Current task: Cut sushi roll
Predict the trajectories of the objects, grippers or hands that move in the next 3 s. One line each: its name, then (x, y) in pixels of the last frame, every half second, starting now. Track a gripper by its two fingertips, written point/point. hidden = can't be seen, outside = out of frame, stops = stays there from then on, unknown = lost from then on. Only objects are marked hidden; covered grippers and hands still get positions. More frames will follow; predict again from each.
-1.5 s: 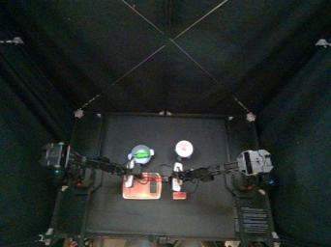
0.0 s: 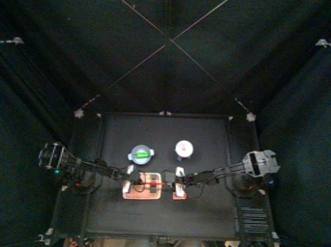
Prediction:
right gripper: (162, 179)/(162, 187) (161, 178)/(162, 188) (159, 178)/(160, 190) (157, 179)/(158, 191) stops

